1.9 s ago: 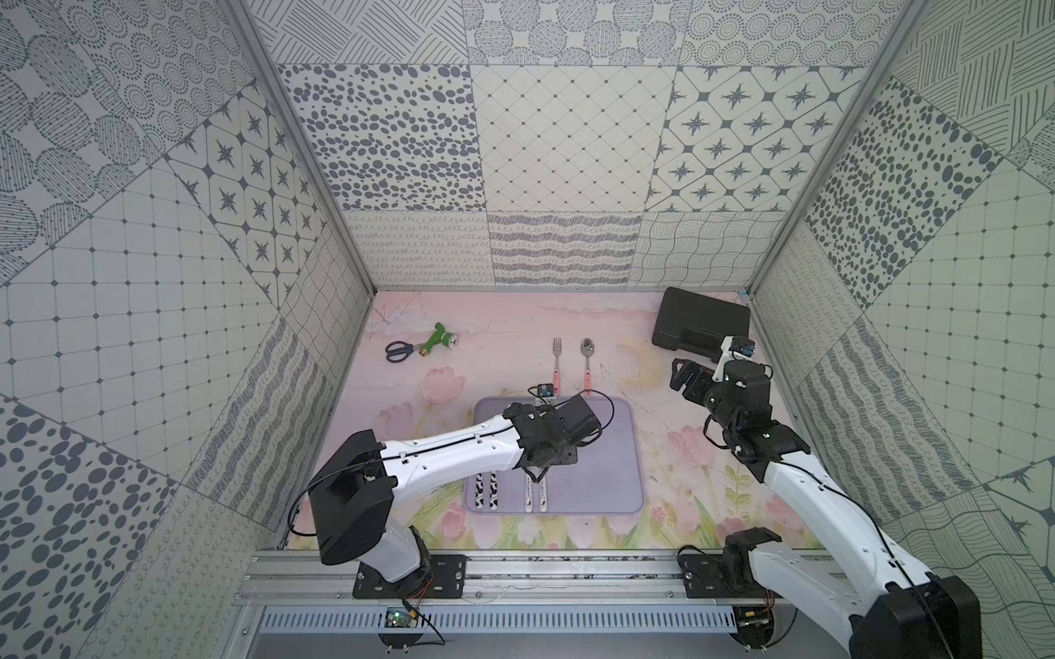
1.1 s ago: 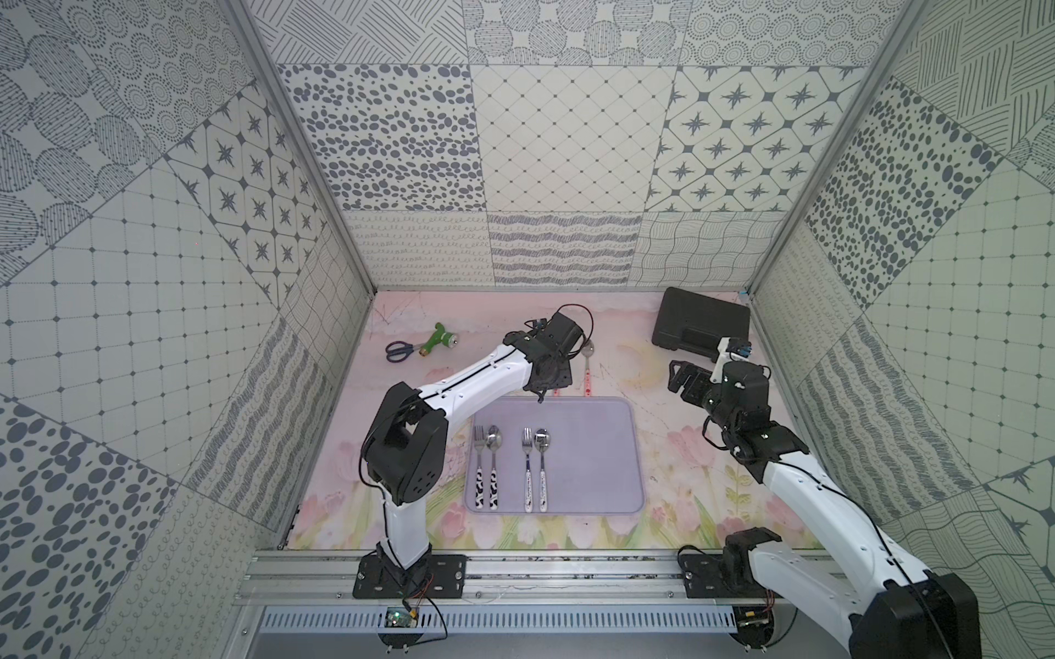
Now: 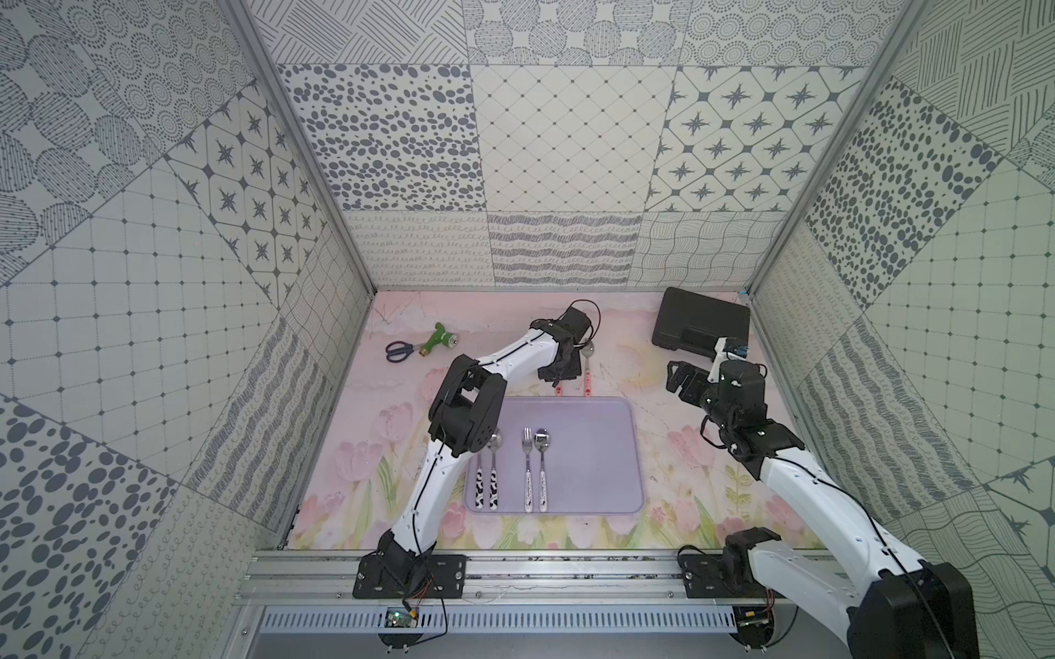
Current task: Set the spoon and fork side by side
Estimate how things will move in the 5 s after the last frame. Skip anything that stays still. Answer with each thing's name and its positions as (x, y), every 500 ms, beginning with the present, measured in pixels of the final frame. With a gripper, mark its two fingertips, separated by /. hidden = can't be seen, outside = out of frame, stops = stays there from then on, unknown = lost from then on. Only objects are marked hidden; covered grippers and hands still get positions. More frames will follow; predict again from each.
fork with pink handle: (559, 366) (562, 366) (561, 363) (561, 380) (565, 416) (571, 447) (574, 466) stops
left gripper: (552, 382)/(564, 381) (557, 381)/(565, 381) (555, 377)/(564, 377) (555, 397)/(565, 396) (558, 437)/(568, 435) (564, 472)/(574, 471) (567, 494)/(577, 493) (570, 499)/(580, 498) (569, 501)/(582, 498) (539, 483)/(556, 478) (509, 465)/(531, 458)
right gripper: (668, 389)/(674, 362) (668, 389)/(674, 362) (668, 389)/(674, 362) (668, 389)/(674, 362) (669, 389)/(675, 362) (669, 389)/(676, 362) (669, 389)/(676, 362) (669, 389)/(676, 362) (668, 389)/(674, 362) (641, 388)/(645, 362) (615, 387)/(617, 362)

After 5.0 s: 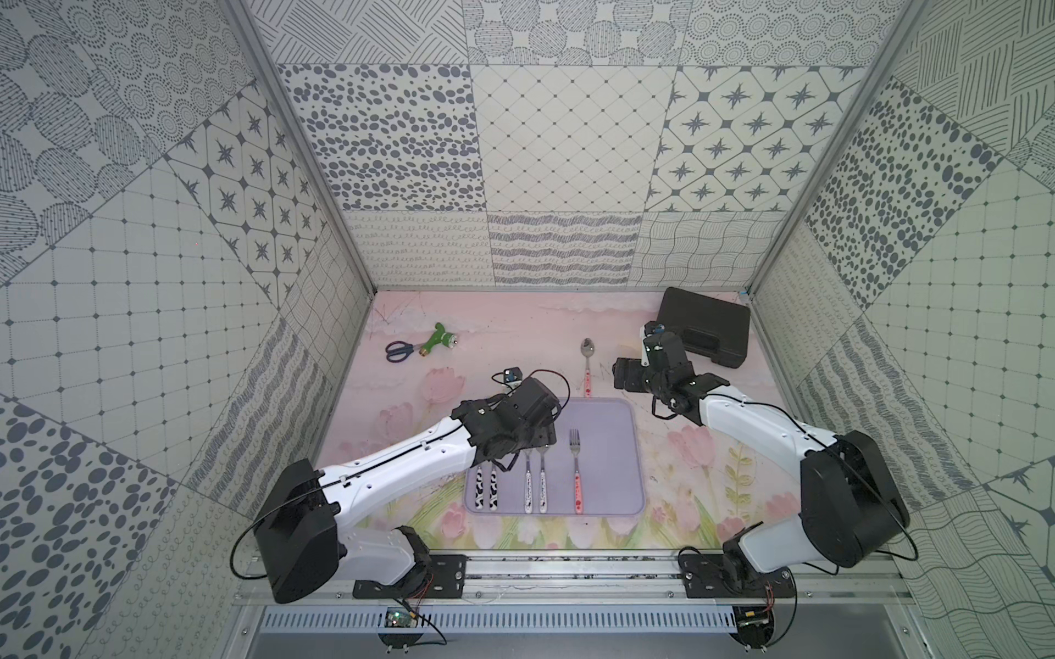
spoon with pink handle: (587, 366) (587, 366) (587, 366) (585, 366) (585, 366) (593, 361) (608, 394) (609, 428) (603, 453) (598, 464) (593, 470)
left gripper: (509, 465)/(531, 458) (479, 466)/(502, 459) (473, 464)/(496, 458) (470, 463)/(493, 456) (467, 464)/(490, 458) stops
right gripper: (615, 387)/(617, 362) (589, 387)/(591, 364) (582, 388)/(587, 372) (582, 386)/(591, 380) (583, 386)/(593, 382) (593, 382)/(603, 379) (606, 417)/(616, 414) (607, 454)/(617, 451) (601, 481)/(611, 479) (595, 492)/(605, 491) (590, 498)/(600, 496)

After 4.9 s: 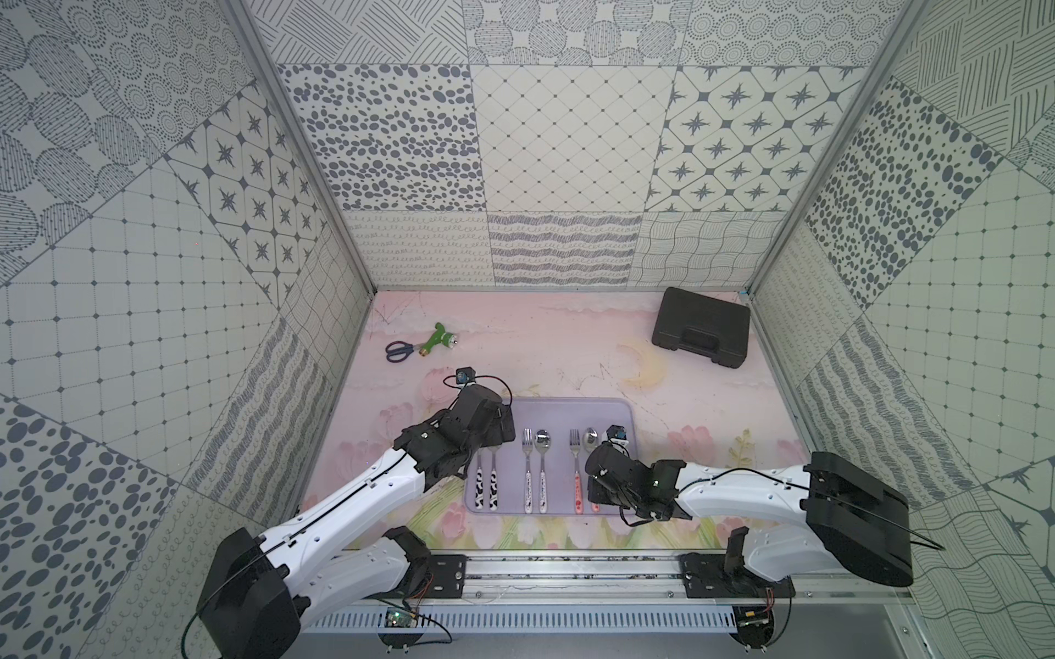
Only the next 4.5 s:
left gripper: (462, 468)/(485, 461) (462, 468)/(485, 461) (462, 468)/(485, 461) (462, 468)/(485, 461) (462, 468)/(485, 461) (461, 468)/(484, 461) (457, 469)/(480, 462) (437, 464)/(462, 462) (408, 439)/(438, 439) (396, 423)/(426, 423)
right gripper: (590, 498)/(600, 496) (588, 499)/(598, 498) (590, 501)/(600, 499) (590, 501)/(600, 499) (589, 501)/(600, 499) (589, 501)/(601, 497) (595, 493)/(603, 480) (638, 440)/(643, 416) (680, 411)/(691, 388) (679, 406)/(688, 382)

